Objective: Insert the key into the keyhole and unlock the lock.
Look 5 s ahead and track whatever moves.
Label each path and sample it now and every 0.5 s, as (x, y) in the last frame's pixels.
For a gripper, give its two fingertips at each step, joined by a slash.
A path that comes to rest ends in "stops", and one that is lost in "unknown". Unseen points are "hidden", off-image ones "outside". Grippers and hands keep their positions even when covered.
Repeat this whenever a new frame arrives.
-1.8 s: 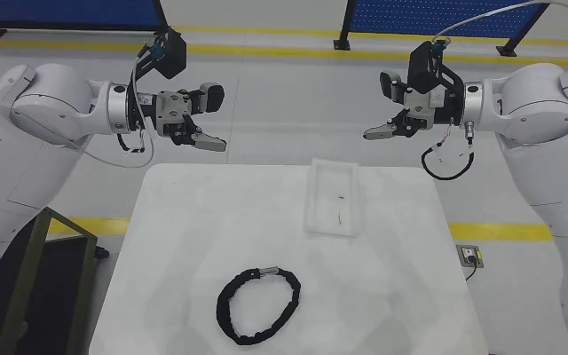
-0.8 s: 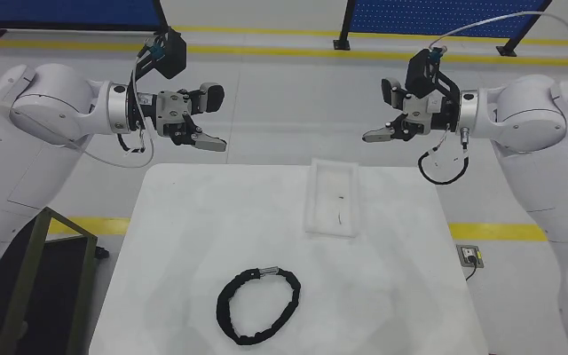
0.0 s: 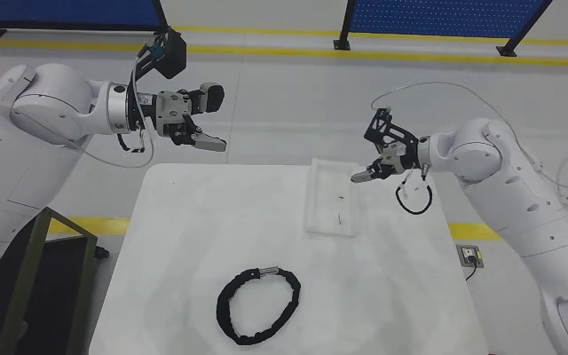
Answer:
robot's right gripper: (352, 183)/(370, 145) (333, 197)/(364, 171) (330, 197)/(367, 178) (331, 198)/(368, 178) (320, 206)/(362, 192) (311, 224)/(355, 210) (314, 223)/(350, 211) (325, 221)/(345, 215) (332, 220)/(342, 217) (337, 218)/(340, 217) (340, 220)/(341, 220)

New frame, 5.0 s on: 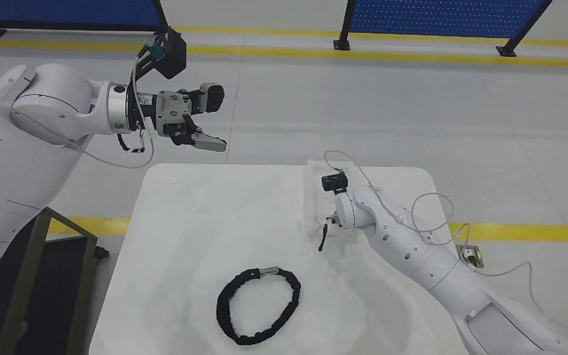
small silver key: hidden hidden hidden (319, 179) (346, 167) (365, 164) stops
robot's left gripper: (222, 94)/(228, 148) (222, 94)/(228, 148) (222, 94)/(228, 148) (222, 94)/(228, 148) (222, 94)/(228, 148) (222, 94)/(228, 148) (215, 105)/(225, 153) (236, 176)/(240, 221) (252, 215)/(254, 263) (254, 219)/(255, 267) (255, 215)/(259, 264)
robot's right gripper: (340, 220)/(341, 220) (342, 208)/(343, 208) (329, 190)/(329, 190) (317, 178)/(318, 178) (344, 165)/(344, 165) (363, 162)/(364, 163) stops

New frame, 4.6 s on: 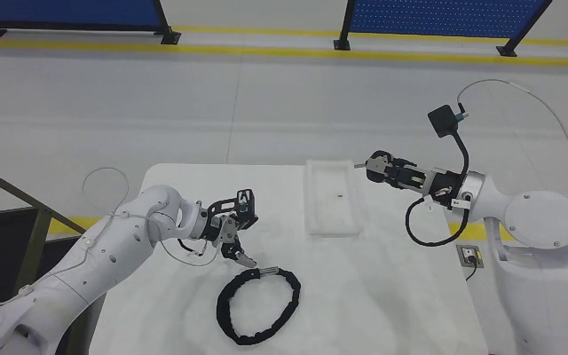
small silver key: (365, 164) (365, 164) (365, 164) (365, 164) (365, 164) (365, 164) (361, 169) (326, 206) (308, 216) (301, 217) (296, 219)
black sleeved chain lock: (258, 305) (258, 305) (258, 305) (258, 305) (258, 306) (260, 304) (261, 291) (263, 251) (259, 253) (264, 246) (272, 233)
robot's left gripper: (254, 219)/(255, 267) (257, 218)/(260, 269) (263, 242)/(261, 298) (267, 247)/(265, 295) (269, 264)/(269, 278) (273, 265)/(273, 266) (276, 250)/(276, 250) (270, 226)/(270, 227) (264, 218)/(265, 219) (267, 219)/(267, 220) (276, 207)/(277, 208)
robot's right gripper: (363, 162)/(364, 163) (363, 162)/(364, 163) (363, 162)/(364, 163) (363, 162)/(364, 163) (363, 162)/(364, 163) (363, 162)/(364, 163) (363, 163)/(363, 163) (324, 205)/(324, 204) (303, 214)/(303, 214) (303, 217)/(303, 217) (294, 220)/(295, 220)

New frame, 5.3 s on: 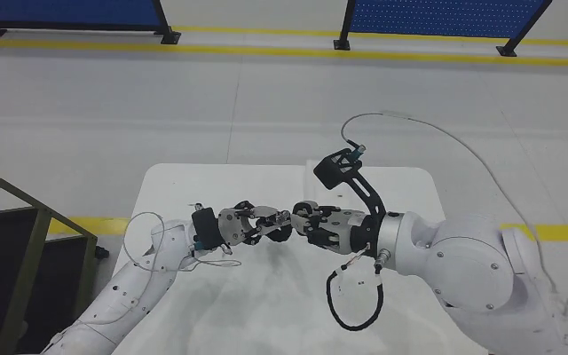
black sleeved chain lock: (276, 225) (276, 239) (279, 229) (280, 231) (279, 238) (279, 234) (279, 237) (279, 239) (279, 239) (275, 243) (264, 247)
robot's left gripper: (280, 210)/(280, 211) (282, 207)/(282, 208) (283, 207)/(283, 208) (284, 208)/(285, 209) (286, 209)/(286, 210) (287, 208)/(287, 209) (289, 210)/(290, 211) (288, 210)/(288, 211) (286, 214)/(286, 215) (287, 219)/(287, 220) (278, 220)/(278, 221)
robot's right gripper: (288, 219)/(288, 219) (285, 218)/(285, 218) (289, 214)/(290, 214) (290, 213)/(291, 212) (290, 213)/(291, 213) (291, 212)/(292, 211) (289, 213)/(290, 213) (281, 217)/(296, 208) (276, 246)/(320, 196) (299, 278)/(324, 214) (302, 274)/(327, 212)

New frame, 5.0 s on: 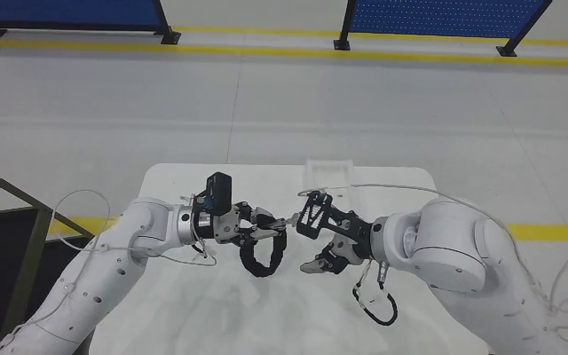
small silver key: (292, 219) (293, 223) (294, 226) (295, 230) (295, 229) (295, 229) (293, 228) (286, 237) (280, 248) (276, 255) (276, 255)
black sleeved chain lock: (264, 247) (262, 249) (261, 251) (260, 254) (262, 255) (264, 256) (267, 269) (265, 271) (262, 275) stops
robot's left gripper: (278, 220)/(278, 221) (280, 234)/(280, 235) (279, 236)/(279, 236) (276, 233)/(275, 234) (276, 233)/(276, 234) (277, 236)/(277, 237) (277, 235)/(277, 236) (263, 235)/(263, 236) (260, 262)/(260, 263) (257, 245)/(261, 272) (243, 181)/(250, 228)
robot's right gripper: (302, 274)/(327, 212) (309, 260)/(322, 189) (302, 245)/(306, 204) (295, 246)/(297, 214) (290, 245)/(291, 220) (291, 229)/(291, 227) (291, 230)/(292, 227) (295, 260)/(313, 193) (300, 263)/(319, 193) (299, 264)/(317, 194) (296, 239)/(310, 175)

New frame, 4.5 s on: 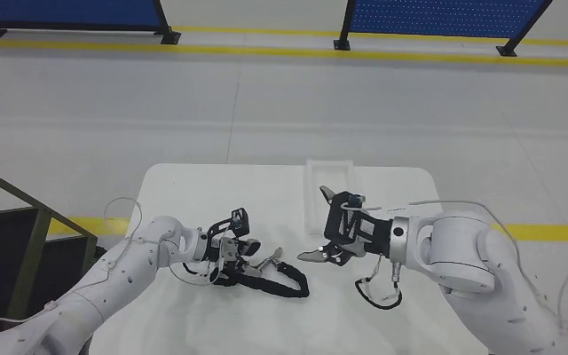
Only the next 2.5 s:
robot's left gripper: (257, 245)/(261, 272) (243, 181)/(250, 228) (221, 102)/(233, 163) (218, 84)/(230, 146) stops
robot's right gripper: (299, 264)/(317, 194) (296, 239)/(310, 175) (313, 183)/(320, 123) (330, 146)/(335, 87) stops

